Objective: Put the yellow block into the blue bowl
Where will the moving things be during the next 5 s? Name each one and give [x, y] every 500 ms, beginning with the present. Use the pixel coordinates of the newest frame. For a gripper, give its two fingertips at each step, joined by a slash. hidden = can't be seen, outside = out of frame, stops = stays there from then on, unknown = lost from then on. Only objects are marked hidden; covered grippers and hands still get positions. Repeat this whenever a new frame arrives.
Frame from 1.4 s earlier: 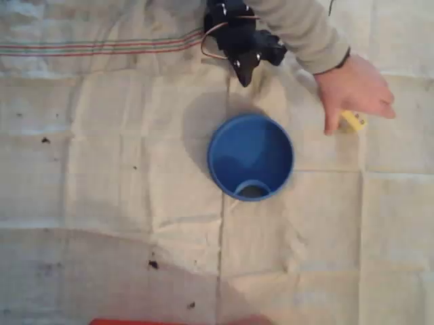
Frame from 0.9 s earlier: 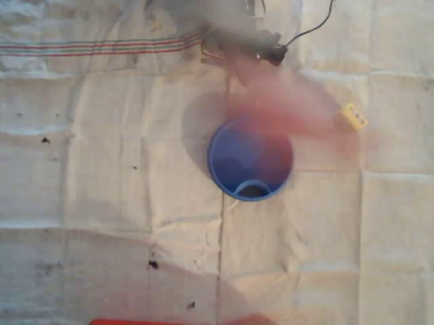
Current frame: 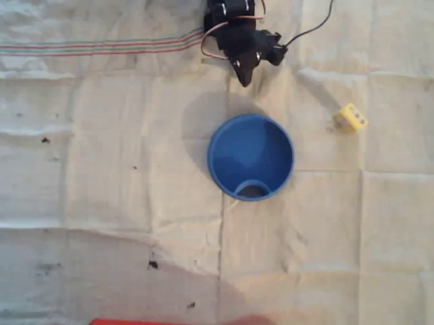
gripper: [242, 84]/[242, 84] [244, 90]/[244, 90] [262, 94]/[262, 94] [286, 106]/[286, 106] [322, 130]/[322, 130] [322, 102]/[328, 97] [319, 105]/[339, 87] [329, 119]/[348, 102] [338, 112]/[356, 94] [345, 119]/[363, 101] [341, 120]/[359, 101]

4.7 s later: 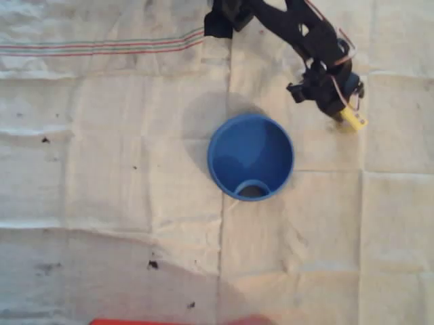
yellow block: [351, 118] [351, 118] [351, 118] [323, 134] [296, 150] [268, 157] [250, 152] stops
gripper: [344, 120]/[362, 101] [341, 120]/[359, 101] [344, 125]/[361, 108] [346, 126]/[350, 122] [333, 146]/[338, 144] [253, 160]/[259, 160] [243, 154]/[254, 154] [261, 149]/[271, 148] [293, 97]/[293, 97] [293, 81]/[293, 81] [295, 84]/[295, 84]

